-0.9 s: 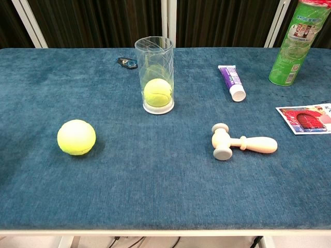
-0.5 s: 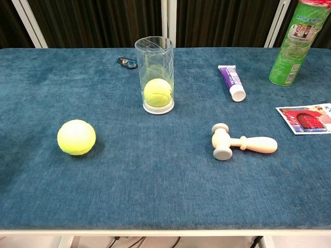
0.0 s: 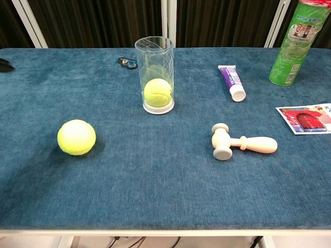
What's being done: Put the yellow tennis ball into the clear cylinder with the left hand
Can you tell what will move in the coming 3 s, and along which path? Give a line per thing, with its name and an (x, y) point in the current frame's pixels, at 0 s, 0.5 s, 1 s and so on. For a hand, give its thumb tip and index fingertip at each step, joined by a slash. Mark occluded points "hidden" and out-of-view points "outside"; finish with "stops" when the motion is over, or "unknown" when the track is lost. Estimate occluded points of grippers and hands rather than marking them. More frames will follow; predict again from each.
yellow tennis ball: (77, 137) (77, 137) (77, 137) (76, 132) (96, 34) (138, 17) (154, 54)
white and black robot hand: (0, 139)/(14, 69) (61, 165)/(97, 99) (83, 159)/(109, 118) (87, 150)/(97, 129) (108, 57)/(118, 27) (148, 39)/(159, 12) (150, 43)/(158, 4)

